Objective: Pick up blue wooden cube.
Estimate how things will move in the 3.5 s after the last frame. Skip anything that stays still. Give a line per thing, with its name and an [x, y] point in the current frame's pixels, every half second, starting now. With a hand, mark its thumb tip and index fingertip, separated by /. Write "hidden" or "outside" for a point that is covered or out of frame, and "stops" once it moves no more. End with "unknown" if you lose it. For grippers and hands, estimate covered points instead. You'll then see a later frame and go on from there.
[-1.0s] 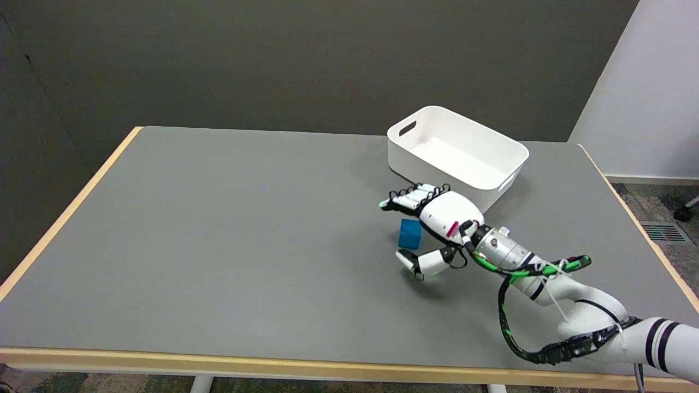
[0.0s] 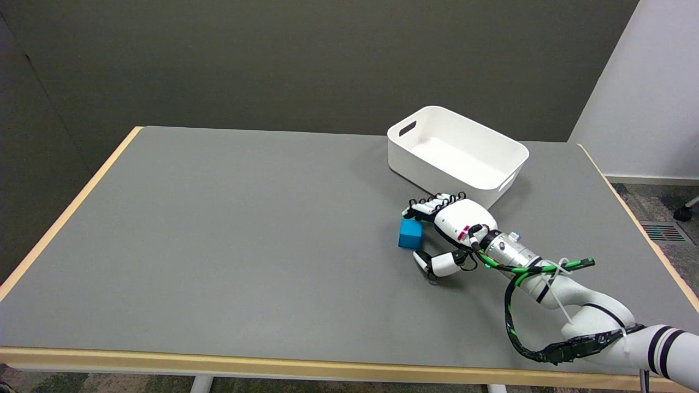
blue wooden cube: [410, 234] [410, 235] [410, 236] [410, 237] [409, 239] [419, 214] [435, 172] [452, 129]
white robot hand: [415, 253]/[404, 215] [415, 254]/[405, 217] [414, 254]/[407, 220] [412, 255]/[406, 221] [403, 255]/[398, 221] [407, 227]/[404, 198] [420, 183]/[421, 158] [432, 138]/[437, 118]

